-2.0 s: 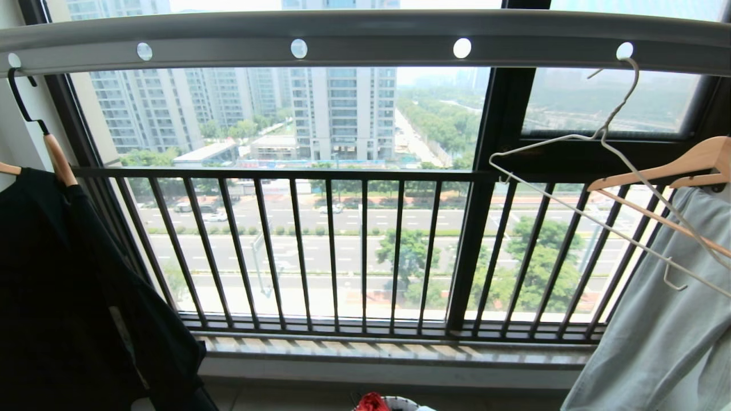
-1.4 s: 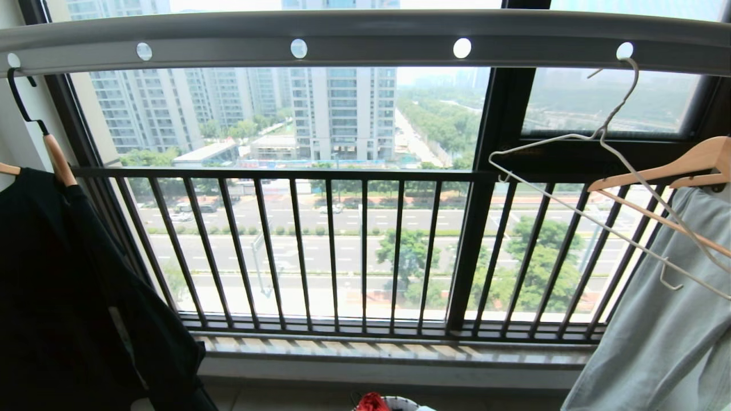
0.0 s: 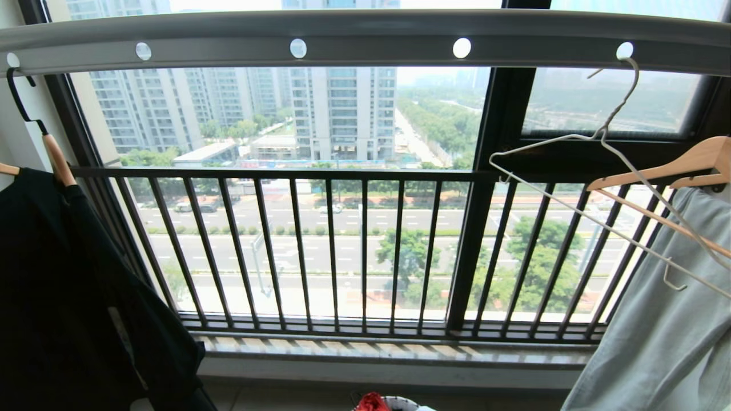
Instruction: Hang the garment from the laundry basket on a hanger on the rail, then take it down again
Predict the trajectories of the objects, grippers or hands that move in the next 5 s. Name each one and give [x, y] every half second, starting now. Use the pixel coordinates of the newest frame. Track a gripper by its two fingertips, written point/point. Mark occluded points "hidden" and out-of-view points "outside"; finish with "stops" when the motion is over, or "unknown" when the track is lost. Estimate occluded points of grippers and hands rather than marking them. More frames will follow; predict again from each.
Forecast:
beige wire hanger: [618, 190] [618, 190] [618, 190] [618, 190] [618, 190] [618, 190] [618, 190] [620, 188] [624, 184] [631, 184] [638, 183]
robot's right gripper: outside outside [689, 202]/[704, 196] [636, 199]/[678, 183] [608, 213]/[658, 196] [598, 230]/[649, 211] [598, 230]/[645, 213] [621, 221]/[624, 220] [625, 218]/[628, 217] [634, 218]/[636, 217] [640, 220]/[642, 219]

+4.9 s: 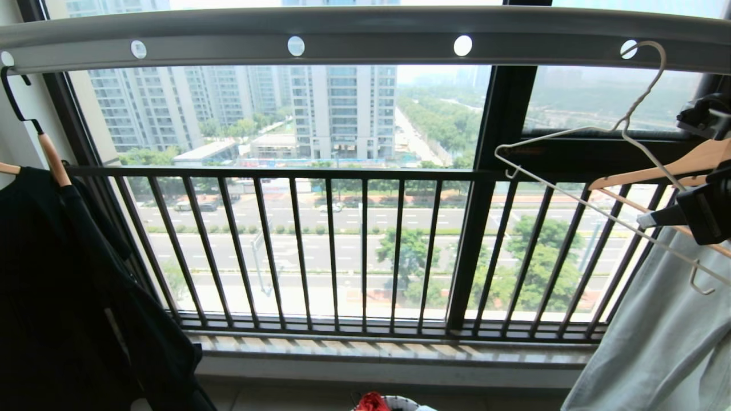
beige wire hanger: [637, 184] [646, 181] [659, 178] [675, 197] [653, 230] [608, 245] [575, 249] [565, 250] stops
robot's right gripper: [639, 220]/[642, 219] [648, 219]/[650, 218] [665, 220]/[667, 219] [695, 237]/[697, 236] [674, 309]/[675, 307] [638, 345]/[638, 343] [594, 316]/[594, 315] [583, 317]/[583, 316] stops

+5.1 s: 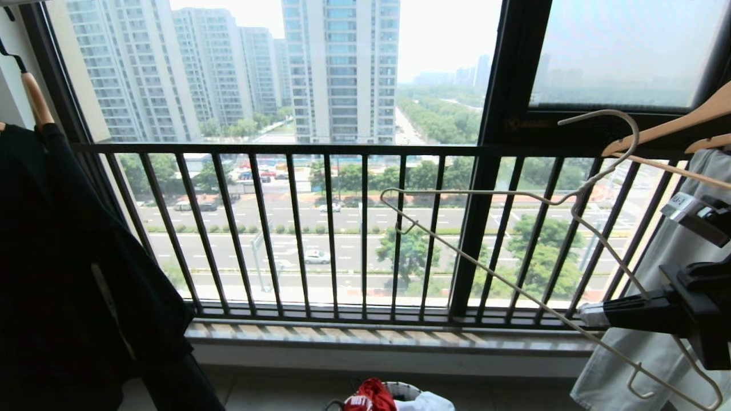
beige wire hanger: [567, 248] [569, 246] [573, 244] [574, 247] [574, 251] [573, 253] [574, 250] [580, 247] stops
red printed shirt: [370, 401] [369, 398] [368, 393] [367, 388] [367, 383] [367, 380] [367, 380] [366, 379] [365, 372] [365, 361] [364, 352]

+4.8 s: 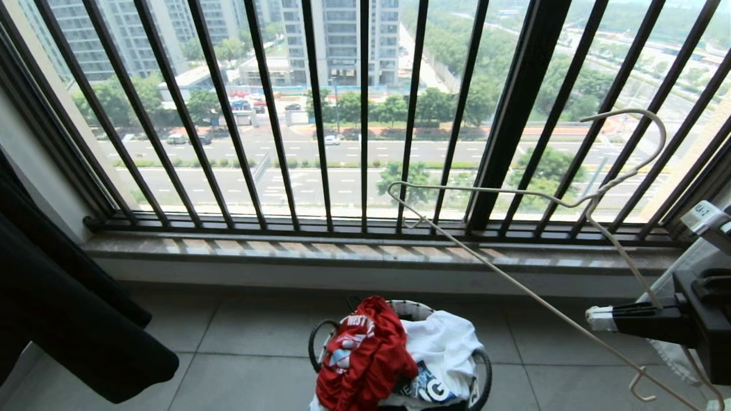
beige wire hanger: [581, 249] [582, 247] [587, 242] [596, 233] [599, 229] [598, 228] [591, 231] stops
red printed shirt: [364, 355] [364, 347] [364, 342] stops
robot's left gripper: outside outside outside outside [5, 398]/[8, 398] [200, 298]/[202, 299] [344, 321]/[348, 323] [350, 317]/[381, 333] [349, 316]/[385, 334] [365, 327]/[367, 328] [338, 305]/[339, 306]
robot's right gripper: [591, 316]/[591, 314] [592, 316]/[591, 314] [595, 312]/[594, 310] [602, 298]/[602, 297] [604, 297]/[604, 295] [601, 293]/[601, 292] [595, 293]/[595, 291] stops

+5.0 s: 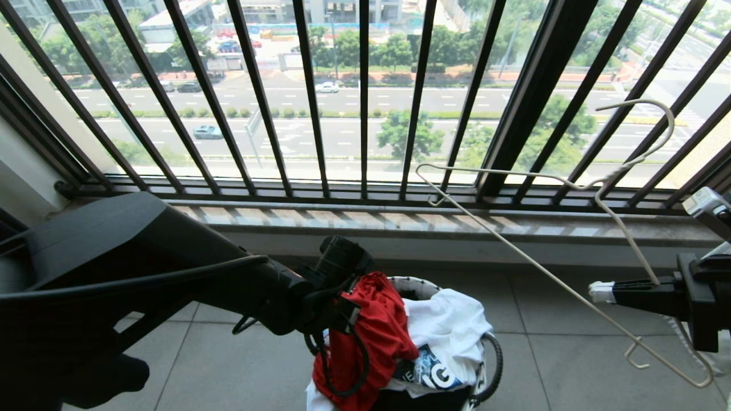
beige wire hanger: [591, 229] [593, 227] [595, 225] [598, 222] [602, 220] [604, 218] [604, 219] [602, 220] stops
red printed shirt: [361, 339] [347, 335] [347, 331] [353, 336] [359, 342] [363, 347] [359, 350] stops
robot's left gripper: [338, 305]/[339, 306] [308, 282]/[309, 283] [331, 262]/[333, 263] [363, 225]/[366, 225] [376, 278]/[378, 279] [339, 368]/[341, 370] [316, 392]/[318, 394] [293, 363]/[310, 386] [306, 337]/[339, 370] [352, 317]/[354, 318] [380, 292]/[387, 300]
robot's right gripper: [594, 291]/[594, 289] [596, 289]/[597, 287] [599, 287]/[599, 286] [599, 287]/[600, 285] stops

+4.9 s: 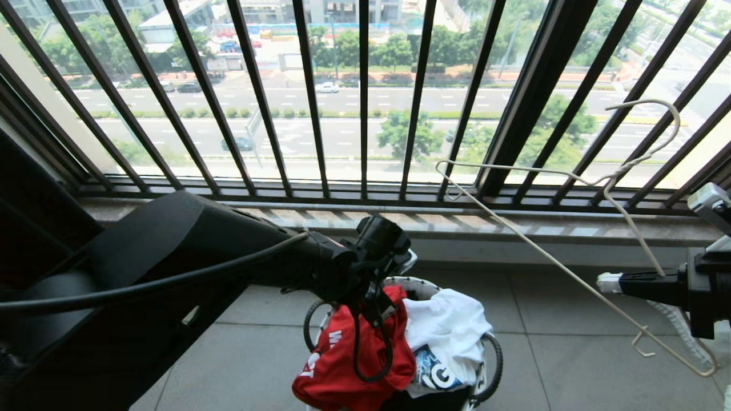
beige wire hanger: [598, 223] [598, 223] [598, 223] [599, 223] [601, 221] [602, 220] [605, 219] [598, 230] [567, 262] [549, 276] [548, 276]
red printed shirt: [355, 351] [355, 351] [355, 351] [355, 351] [355, 351] [356, 351] [356, 349] [354, 343] [346, 329] [343, 324] [342, 319]
robot's left gripper: [378, 297]/[380, 299] [385, 278]/[402, 303] [390, 286]/[412, 320] [386, 277]/[409, 313] [386, 275]/[411, 310] [388, 276]/[403, 296] [398, 268]/[400, 269] [382, 249]/[384, 250] [348, 224]/[350, 225] [343, 211]/[346, 212] [347, 205]/[350, 206]
robot's right gripper: [601, 282]/[602, 280] [601, 282]/[602, 280] [601, 282]/[602, 280] [602, 282]/[603, 281] [603, 282]/[604, 280] [604, 281]/[604, 280] [606, 280]/[607, 279] [603, 288]/[603, 286] [575, 323]/[576, 321] [562, 340]/[562, 338] [567, 334]/[567, 332]

